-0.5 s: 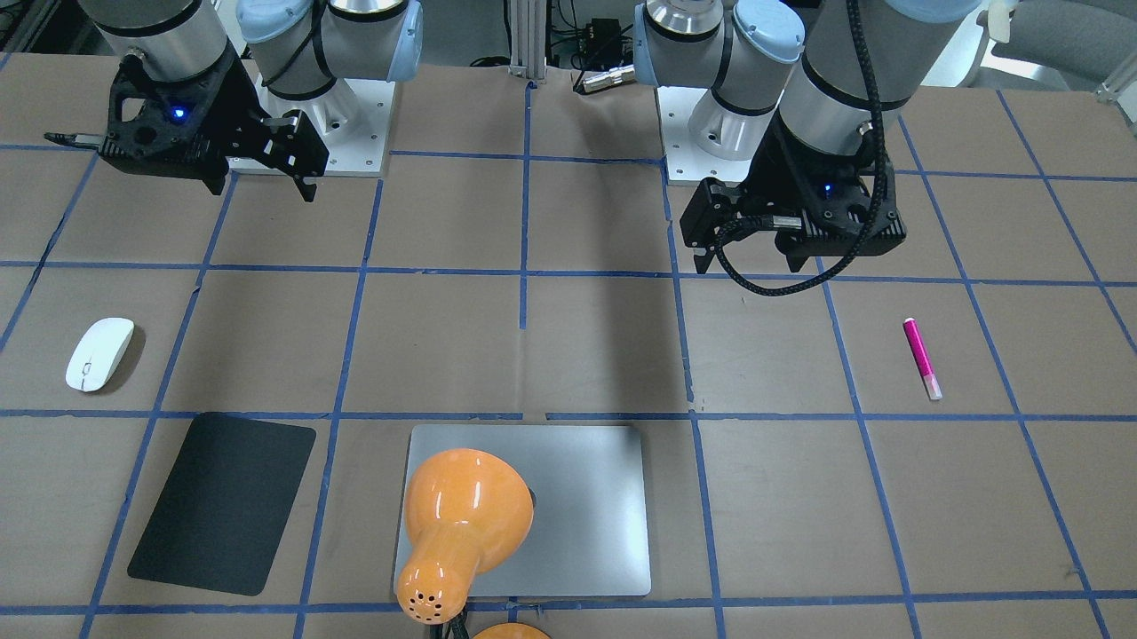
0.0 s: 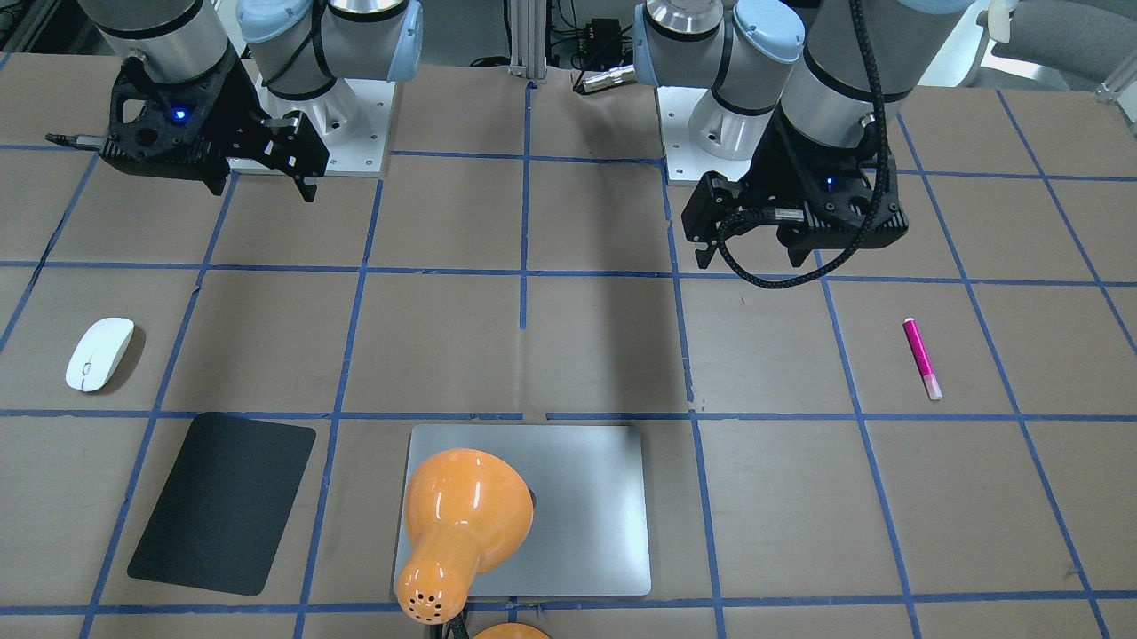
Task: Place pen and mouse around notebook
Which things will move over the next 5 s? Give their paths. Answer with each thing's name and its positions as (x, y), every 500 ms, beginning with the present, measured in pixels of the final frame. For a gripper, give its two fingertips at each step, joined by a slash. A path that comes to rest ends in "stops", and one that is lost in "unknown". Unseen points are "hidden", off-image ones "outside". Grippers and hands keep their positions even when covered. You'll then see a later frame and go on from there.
pink marker pen: (922, 359) (922, 359) (922, 359) (922, 359) (922, 359) (921, 359) (920, 359) (920, 359) (928, 360) (854, 348) (748, 348)
white computer mouse: (99, 353) (99, 353) (99, 353) (99, 353) (99, 353) (99, 353) (99, 353) (99, 353) (99, 353) (99, 353) (85, 371)
robot's left gripper: (788, 262)/(704, 263) (829, 253)/(749, 259) (935, 278)/(862, 281) (971, 313)/(908, 313) (956, 338)/(901, 336) (937, 350)/(896, 348) (920, 353)/(903, 352) (916, 351)/(906, 351) (927, 351)/(916, 350) (864, 337)/(852, 335) (720, 337)/(707, 336)
robot's right gripper: (310, 196)/(227, 190) (296, 200)/(213, 192) (193, 225)/(115, 210) (95, 304)/(19, 293) (91, 333)/(23, 321) (113, 346)/(50, 334) (119, 355)/(58, 343) (128, 361)/(69, 350) (132, 363)/(74, 353) (125, 363)/(85, 355) (117, 363)/(79, 355)

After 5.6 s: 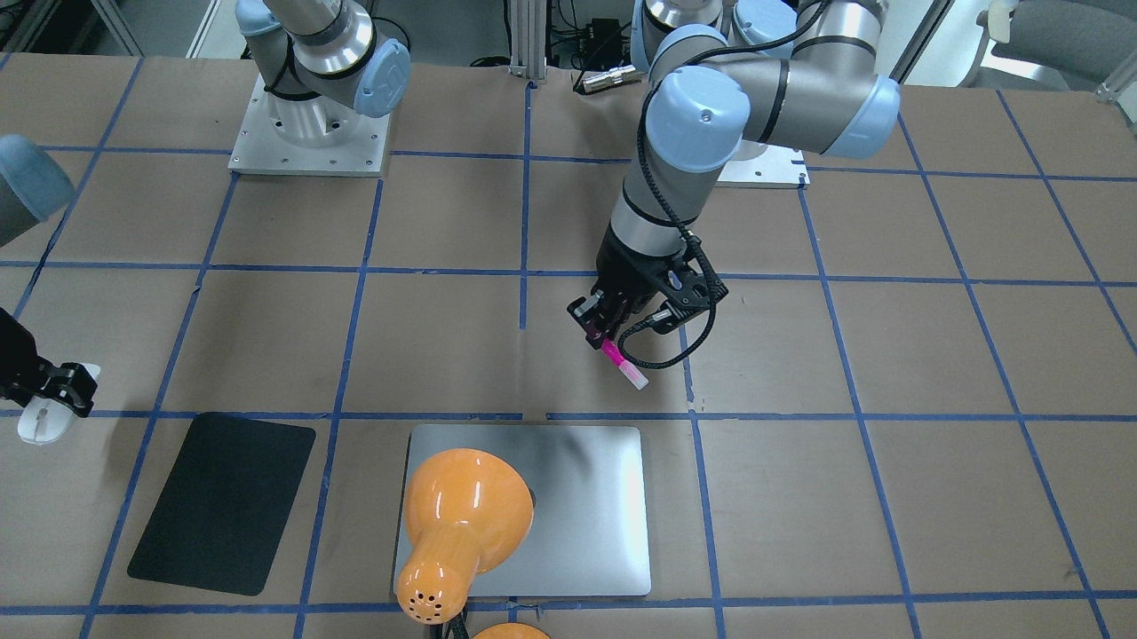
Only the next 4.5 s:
pink marker pen: (615, 353) (574, 347) (533, 340) (517, 342) (522, 350) (528, 359) stops
white computer mouse: (59, 403) (116, 457) (174, 511) (205, 533) (213, 527) (220, 522) stops
robot's left gripper: (603, 338)/(593, 344) (534, 323)/(530, 333) (510, 321)/(509, 332) (511, 344)/(510, 354) (523, 355)/(521, 375) (540, 325)/(525, 382) (621, 282)/(575, 328) (728, 268)/(656, 280) (767, 252)/(687, 246) (774, 234)/(691, 227)
robot's right gripper: (88, 411)/(43, 406) (132, 473)/(85, 468) (206, 540)/(160, 533) (239, 531)/(195, 523) (245, 524)/(200, 517) (250, 519)/(180, 508) (240, 402)/(163, 391) (281, 263)/(196, 257) (287, 223)/(203, 215) (303, 202)/(222, 188)

